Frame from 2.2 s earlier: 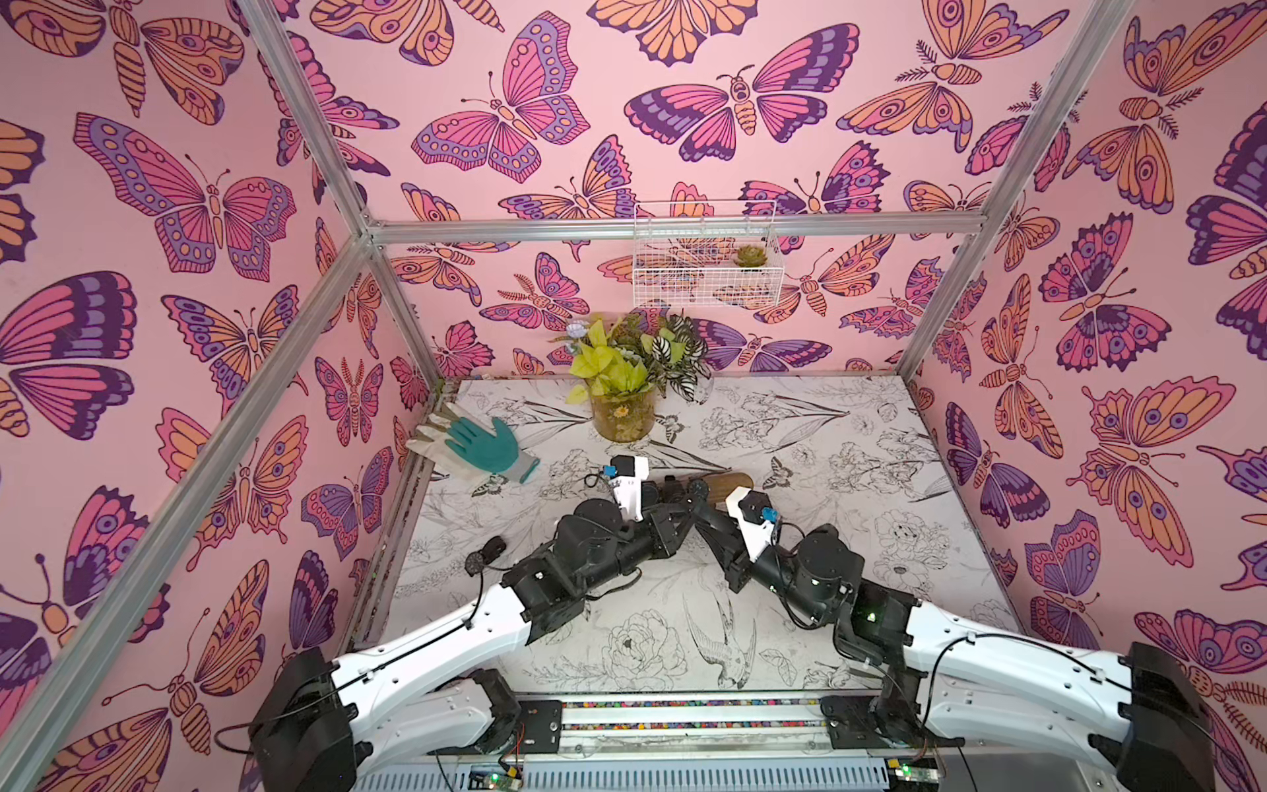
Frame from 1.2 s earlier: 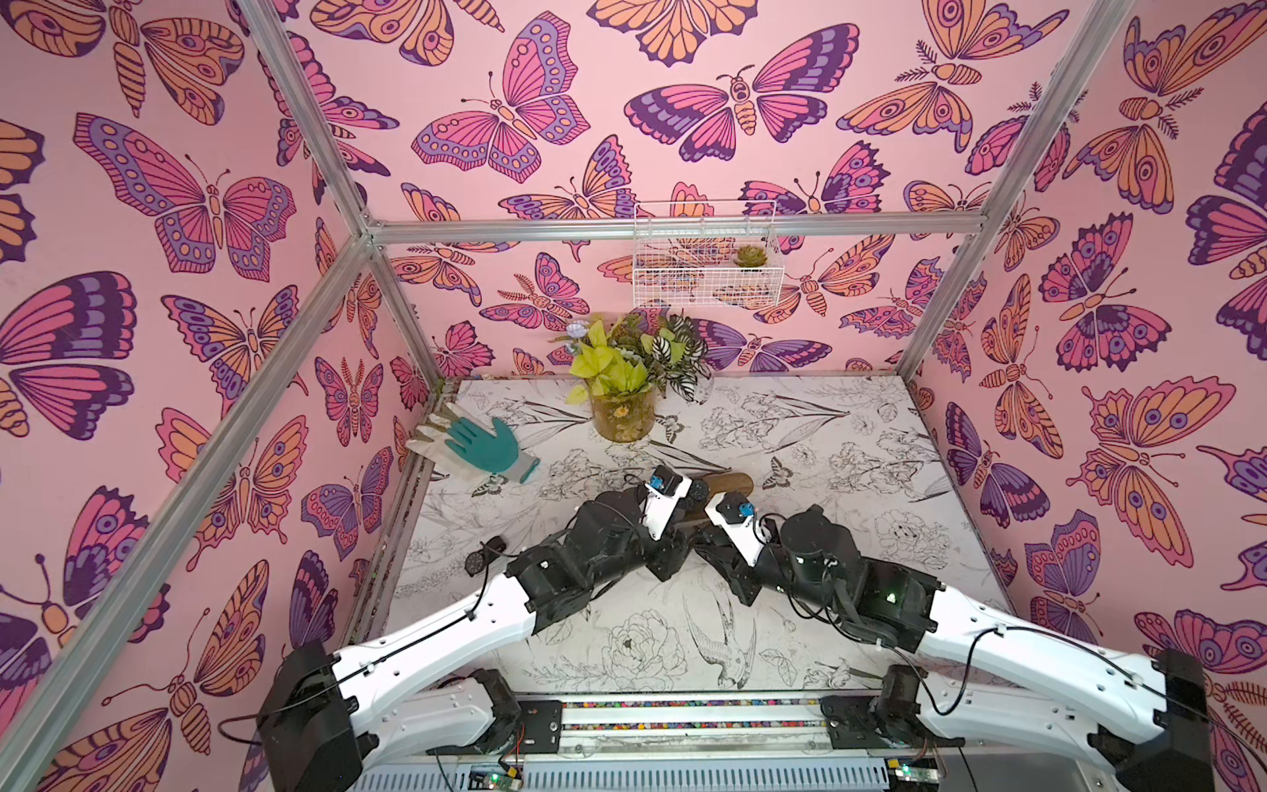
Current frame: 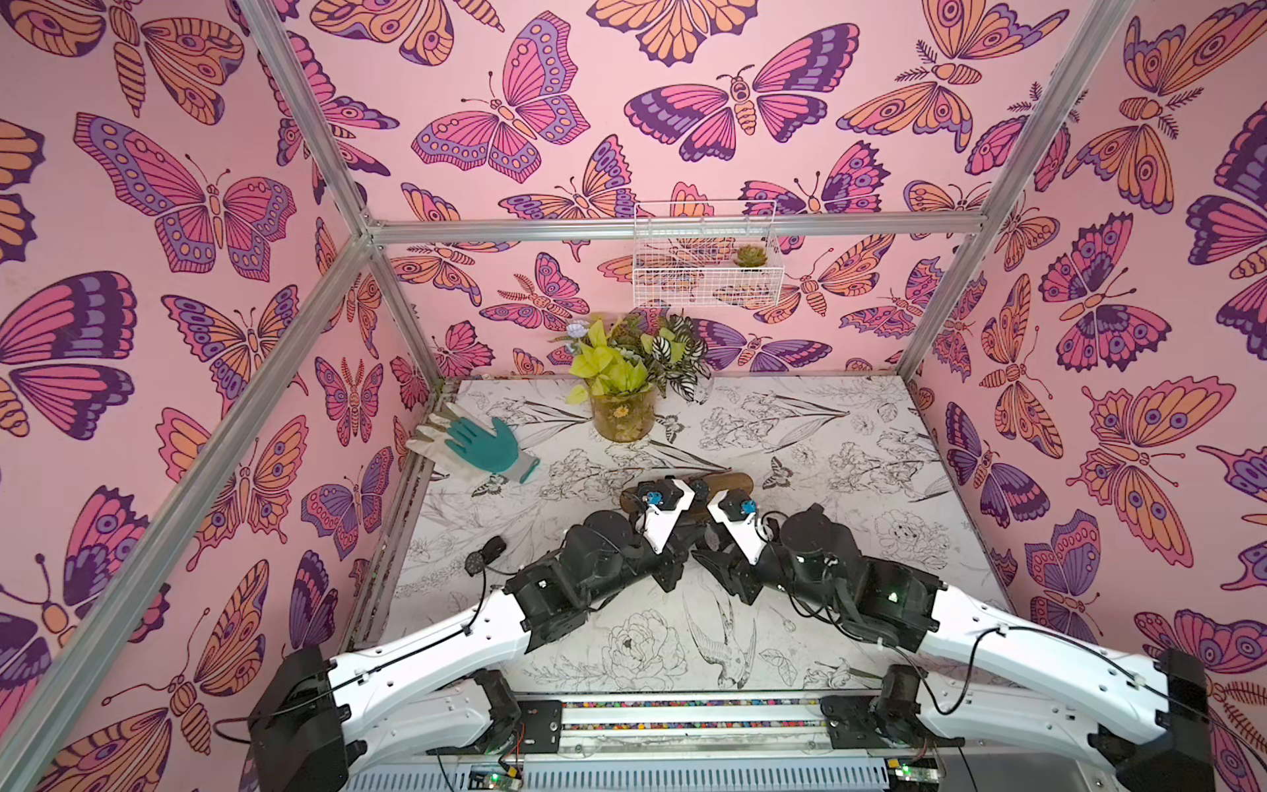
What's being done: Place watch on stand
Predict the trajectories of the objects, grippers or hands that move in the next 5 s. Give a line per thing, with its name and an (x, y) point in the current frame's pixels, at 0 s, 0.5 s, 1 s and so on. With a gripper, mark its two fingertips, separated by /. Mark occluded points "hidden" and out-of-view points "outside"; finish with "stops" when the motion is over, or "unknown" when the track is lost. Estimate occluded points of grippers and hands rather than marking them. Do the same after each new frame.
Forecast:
chunky black watch: (695, 541) (699, 524) (706, 525) (711, 526) (713, 526) (715, 525) (715, 525) (715, 525) (726, 517) hidden (758, 481)
robot's left gripper: (703, 525)/(704, 526) (684, 512)/(685, 512) (690, 510)/(691, 510) (697, 516)/(698, 516) (697, 516)/(698, 516) (695, 513)/(696, 513) (694, 512)/(695, 513) (695, 513)/(696, 513) (683, 509)/(707, 517) (602, 509)/(630, 500) (607, 517)/(626, 507)
robot's right gripper: (691, 552)/(710, 529) (710, 555)/(737, 524) (707, 551)/(734, 517) (698, 534)/(725, 506) (698, 528)/(722, 504) (697, 530)/(717, 510) (699, 529)/(715, 513) (700, 530)/(715, 515) (745, 481)/(765, 473) (764, 468)/(784, 465) (754, 469)/(772, 468)

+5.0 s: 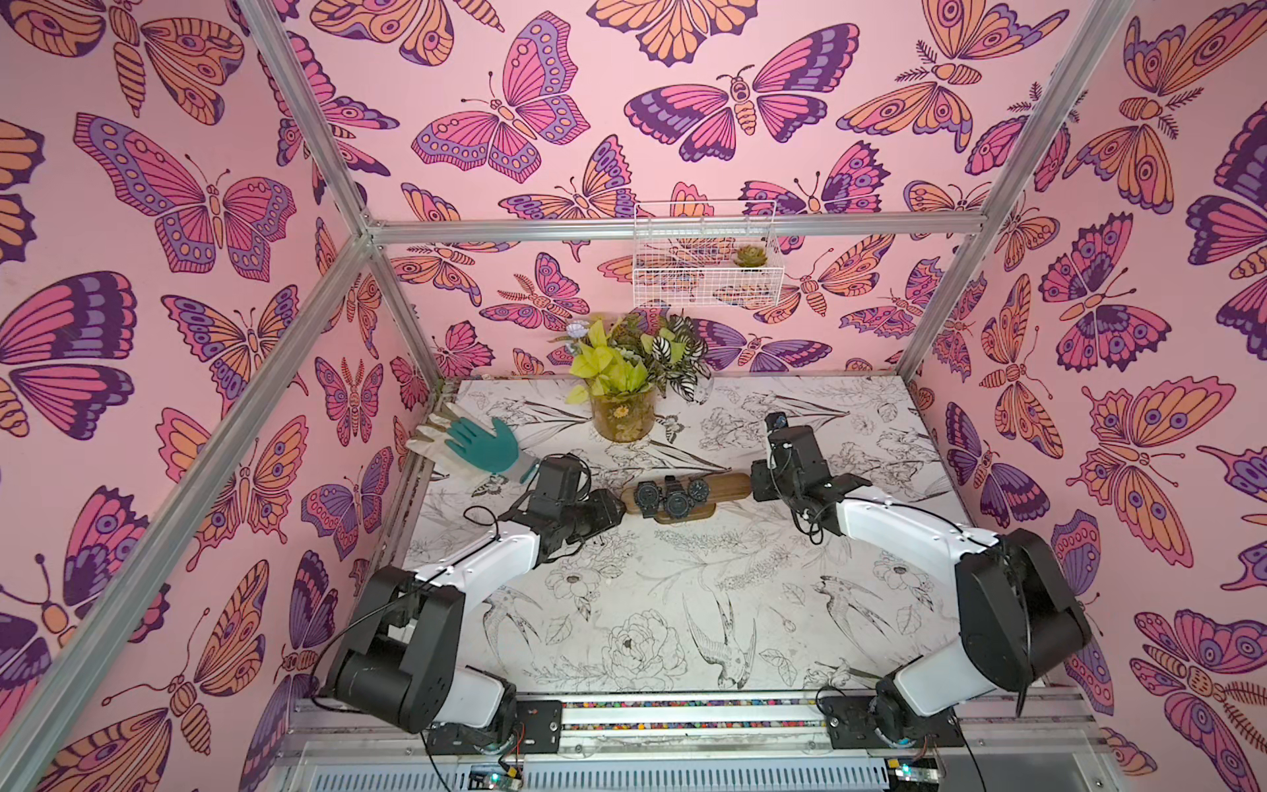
chunky black watch: (758, 481) (745, 481) (736, 483) (726, 484) stops
robot's left gripper: (607, 517)/(626, 507) (620, 506)/(633, 500) (622, 508)/(633, 503) (622, 508)/(633, 503) (623, 508)/(635, 504) (624, 509)/(635, 504) (624, 509)/(636, 504) (612, 508)/(632, 499) (536, 533)/(566, 519) (473, 568)/(506, 547) (455, 557)/(489, 529)
robot's right gripper: (754, 469)/(772, 468) (738, 472)/(756, 470) (727, 474)/(745, 471) (721, 474)/(739, 471) (717, 481)/(741, 477) (721, 481)/(744, 478) (715, 486)/(733, 483) (726, 485)/(754, 480) (764, 524)/(797, 521) (769, 529)/(803, 527) (771, 532)/(805, 530)

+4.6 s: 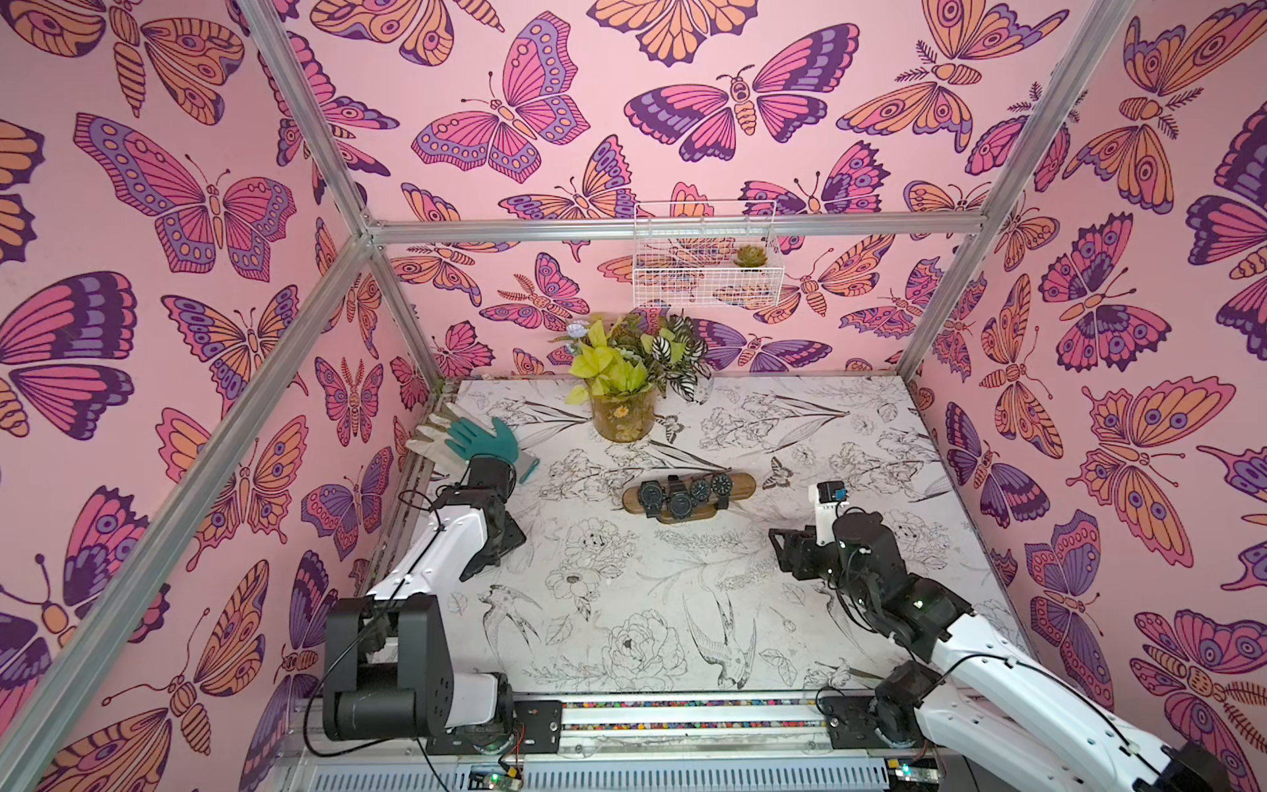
slim black watch: (485, 554) (485, 554) hidden hidden hidden hidden (521, 556) (525, 551) (523, 553) (524, 554) hidden
robot's left gripper: (467, 566)/(503, 543) (460, 557)/(491, 529) (492, 559)/(514, 539) (506, 548)/(531, 529) (502, 583)/(533, 546) (498, 588)/(524, 547) (505, 551)/(529, 525) (512, 543)/(539, 526) (512, 557)/(540, 544) (515, 566)/(537, 558) (525, 563)/(540, 558)

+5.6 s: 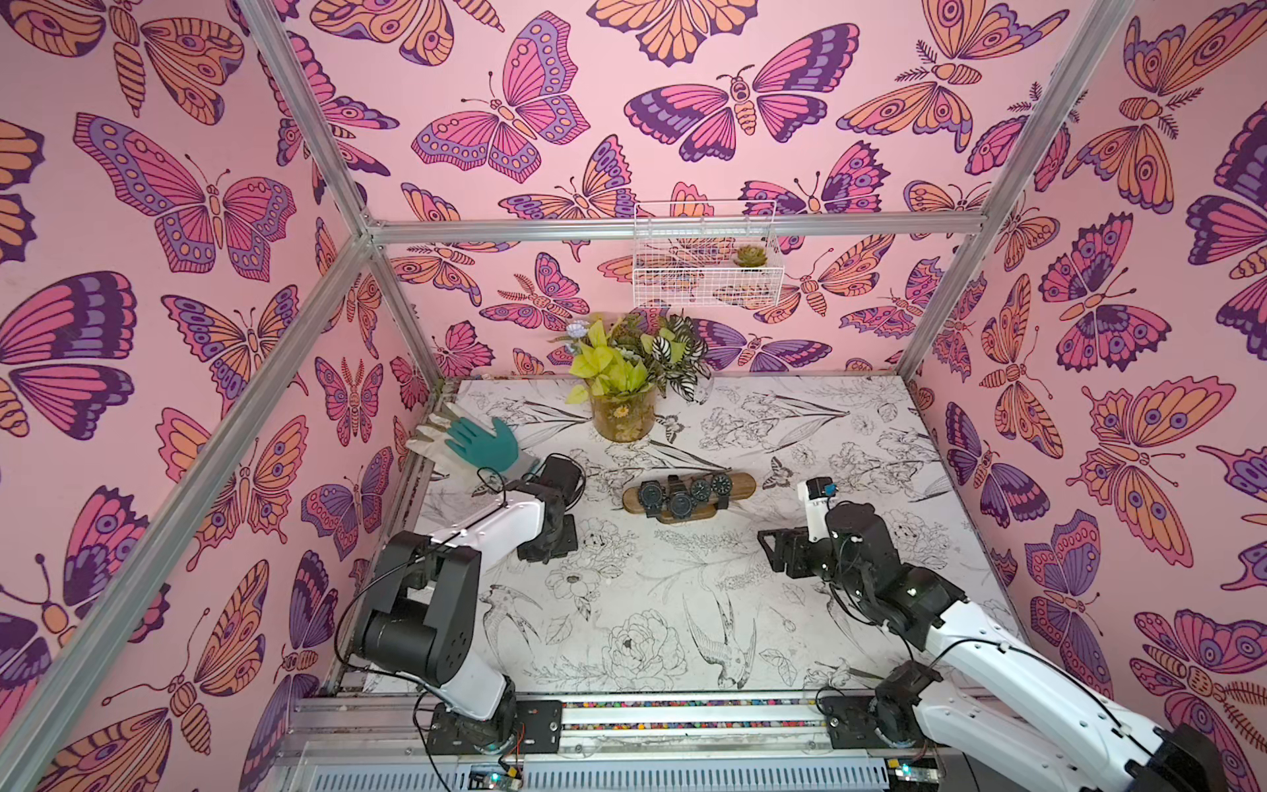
slim black watch: hidden hidden hidden (758, 515) (764, 515) (756, 523) (741, 541) (732, 550) (724, 554) (715, 548) (687, 534)
robot's left gripper: (545, 552)/(555, 550) (604, 519)/(615, 523) (685, 514)/(694, 523) (728, 524)/(736, 535) (728, 519)/(748, 544) (691, 506)/(722, 536) (704, 522)/(724, 545) (712, 538)/(728, 560) (720, 552)/(727, 562) (711, 537)/(713, 539) (672, 505)/(674, 507)
robot's right gripper: (759, 535)/(793, 533) (765, 523)/(792, 534) (757, 500)/(772, 513) (743, 505)/(750, 510) (751, 507)/(754, 508) (759, 508)/(761, 506) (743, 530)/(745, 526) (732, 538)/(733, 533) (723, 540)/(724, 536) (728, 535)/(742, 511) (731, 517)/(754, 503)

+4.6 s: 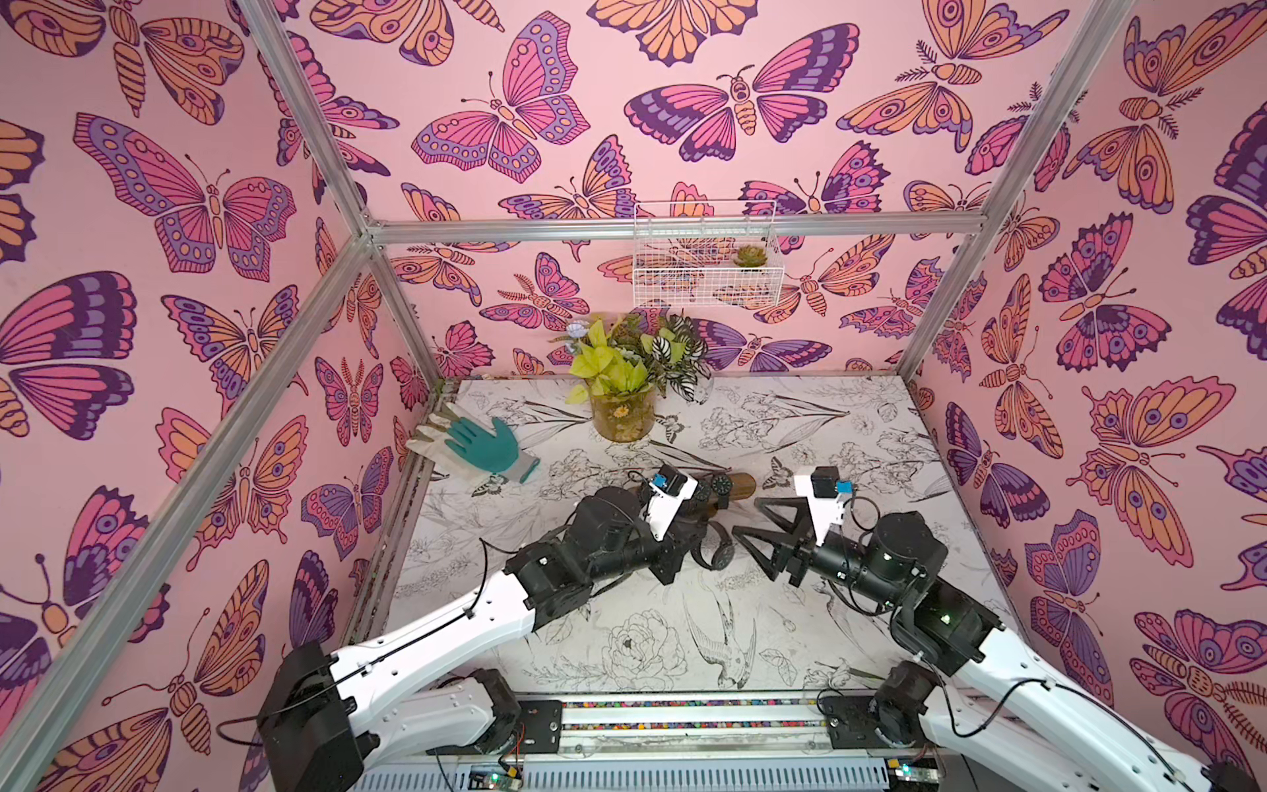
slim black watch: (713, 546) (681, 531) (693, 537) (694, 537) (694, 538) (695, 539) (721, 515) (764, 487) (770, 481) (758, 481) (754, 481)
robot's left gripper: (702, 529)/(704, 531) (669, 504)/(672, 505) (683, 509)/(686, 510) (686, 507)/(689, 509) (687, 508)/(689, 509) (687, 508)/(690, 509) (690, 511)/(710, 522) (620, 489)/(650, 492) (588, 513)/(614, 502) (610, 506)/(628, 499) (617, 504)/(631, 498)
robot's right gripper: (733, 528)/(754, 503) (717, 527)/(741, 513) (693, 536)/(717, 523) (689, 542)/(707, 529) (688, 546)/(700, 537) (692, 543)/(705, 535) (723, 510)/(739, 505) (764, 484)/(785, 484) (765, 483)/(786, 482) (751, 486)/(771, 485) (748, 488)/(767, 487)

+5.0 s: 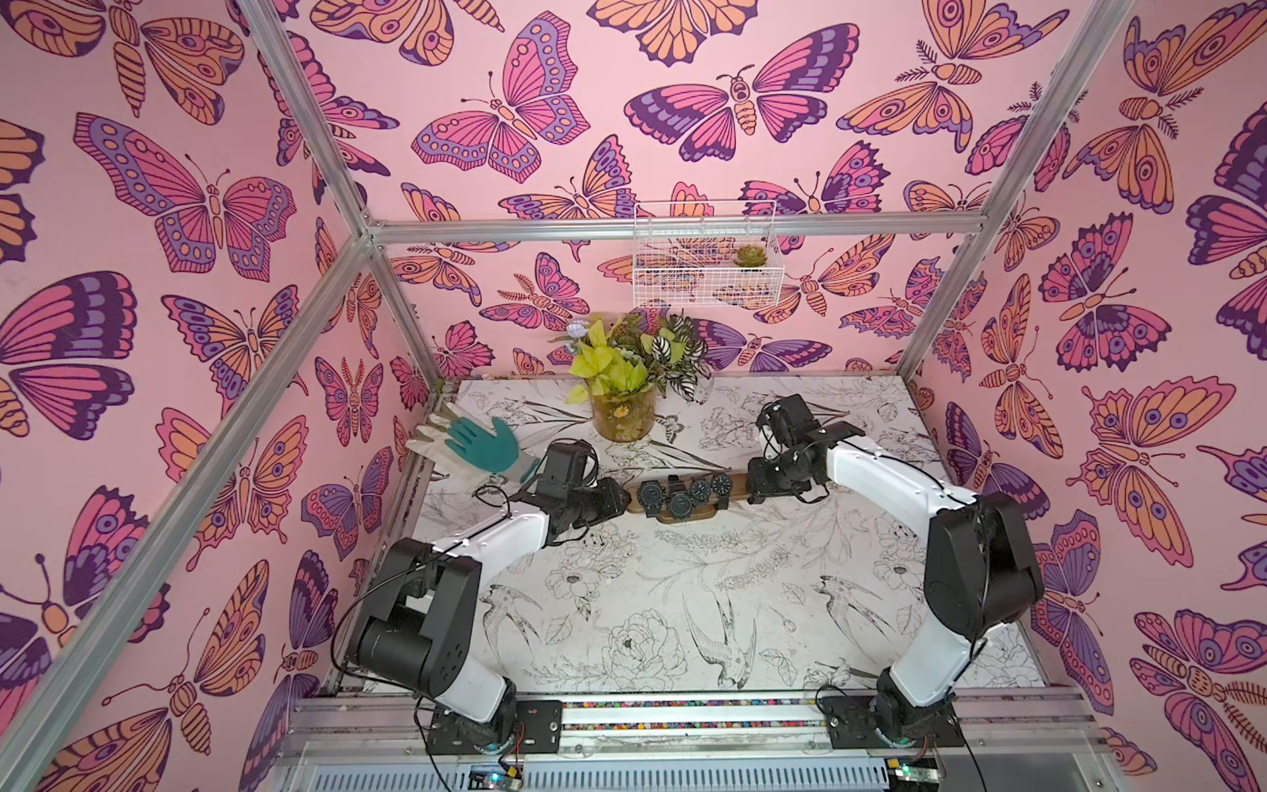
robot's right gripper: (748, 488)/(767, 487) (738, 486)/(757, 484) (736, 488)/(755, 485) (735, 486)/(760, 482) (741, 481)/(765, 478) (737, 485)/(757, 483) (737, 486)/(756, 484) (741, 483)/(761, 483) (739, 484)/(758, 484) (685, 505)/(717, 485) (679, 497)/(710, 477)

